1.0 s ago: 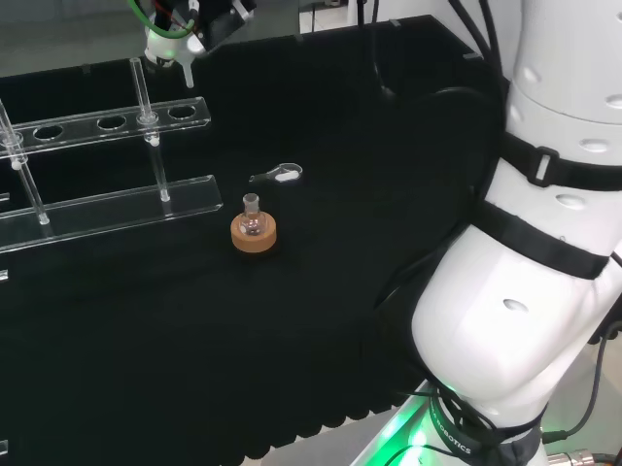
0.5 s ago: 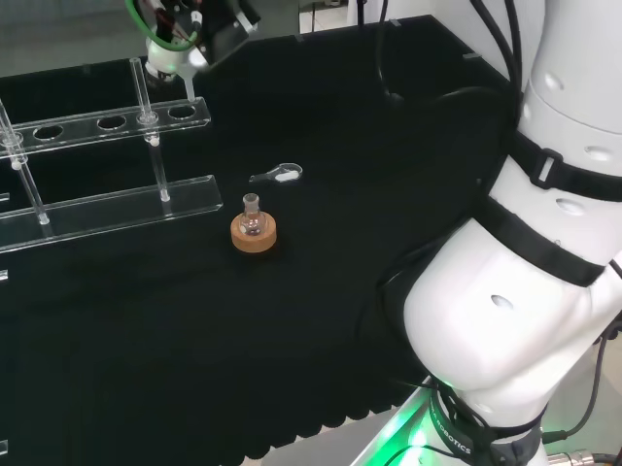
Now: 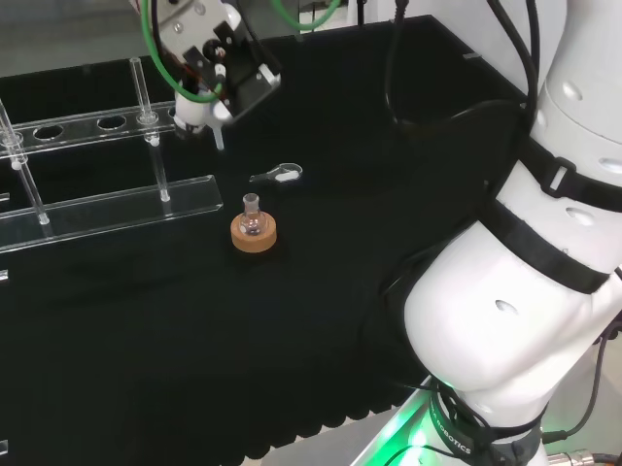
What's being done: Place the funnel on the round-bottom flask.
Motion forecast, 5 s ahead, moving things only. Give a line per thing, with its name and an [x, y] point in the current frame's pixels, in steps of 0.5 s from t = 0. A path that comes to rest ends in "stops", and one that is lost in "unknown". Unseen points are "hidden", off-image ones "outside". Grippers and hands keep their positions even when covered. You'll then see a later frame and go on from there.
translucent plastic funnel: [212, 111] [221, 139] [226, 149] [232, 158] [237, 159] [242, 158] [245, 160] [246, 165] [247, 171] [247, 175] [248, 179]
robot's hand: [205, 102] [214, 133] [222, 143] [225, 155] [232, 156] [236, 154] [240, 156] [240, 160] [243, 170] [243, 175] [243, 178]

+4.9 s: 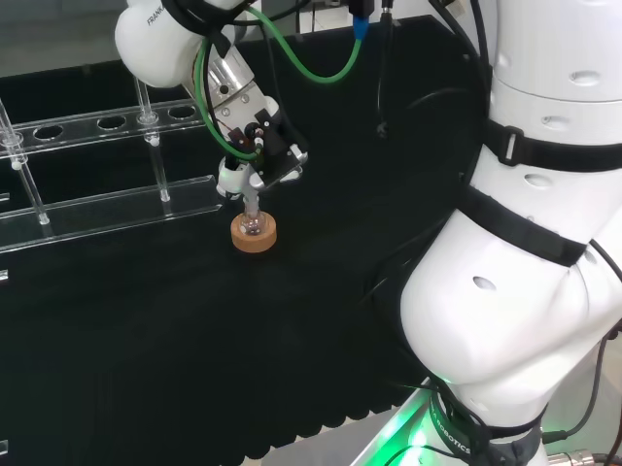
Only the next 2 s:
robot's hand: [243, 177] [242, 181] [252, 178] [231, 174] [222, 134]

